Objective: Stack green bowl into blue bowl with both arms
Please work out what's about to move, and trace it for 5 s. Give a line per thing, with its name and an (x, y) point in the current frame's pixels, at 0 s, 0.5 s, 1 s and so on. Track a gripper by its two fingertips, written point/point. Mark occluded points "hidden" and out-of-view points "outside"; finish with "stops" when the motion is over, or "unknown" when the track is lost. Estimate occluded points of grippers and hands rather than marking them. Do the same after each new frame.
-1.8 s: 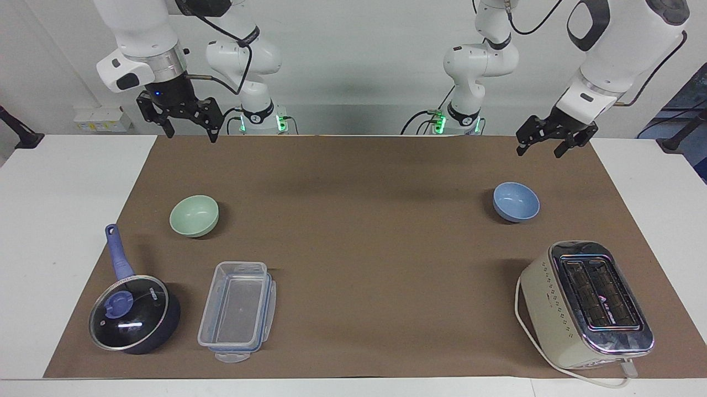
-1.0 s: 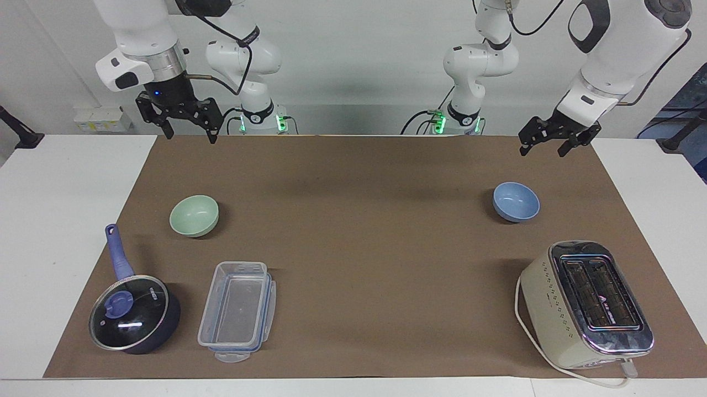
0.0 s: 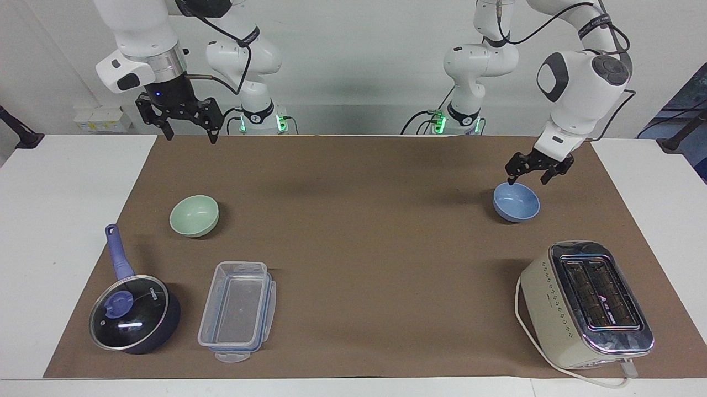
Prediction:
blue bowl: (516, 202) (516, 202) (516, 202) (514, 202) (516, 191) (485, 188) (420, 185) (391, 184) (378, 183) stops
green bowl: (194, 216) (194, 216) (194, 216) (194, 216) (194, 216) (194, 216) (194, 216) (194, 216) (195, 216) (201, 211) (240, 183)
robot's left gripper: (513, 183)/(544, 181) (525, 190)/(555, 189) (523, 196)/(546, 195) (531, 198)/(533, 198) (537, 190)/(539, 190) (491, 190)/(492, 190) (437, 189)/(438, 189) (390, 187)/(395, 187) (418, 196)/(445, 195) (494, 187)/(525, 187) (521, 157)/(558, 156)
robot's right gripper: (172, 137)/(213, 140) (172, 137)/(213, 140) (172, 137)/(213, 140) (165, 137)/(205, 141) (135, 154)/(173, 159) (135, 183)/(169, 187) (149, 211)/(179, 215) (161, 215)/(188, 218) (173, 217)/(183, 218) (179, 208)/(180, 208) (210, 183)/(211, 183)

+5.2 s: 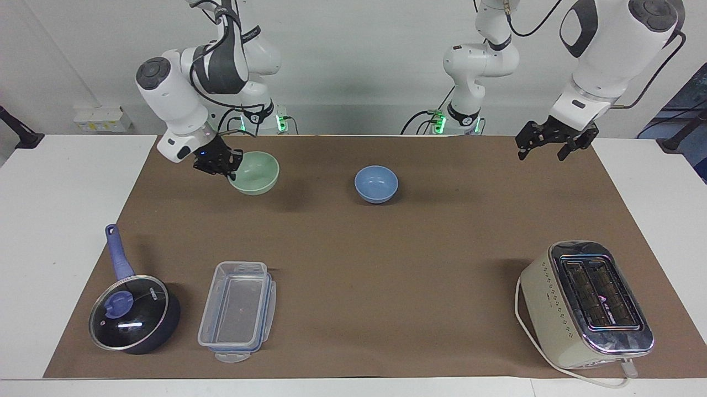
green bowl: (253, 173) (311, 167) (362, 167) (376, 178) stops
robot's right gripper: (229, 179)/(231, 178) (287, 173)/(289, 173) (343, 172)/(345, 172) (357, 185)/(358, 184) (354, 187)/(363, 185) (336, 178)/(359, 174) (273, 167)/(306, 166) (207, 153)/(245, 157) (191, 150)/(230, 156) (180, 153)/(220, 157) (183, 149)/(222, 153)

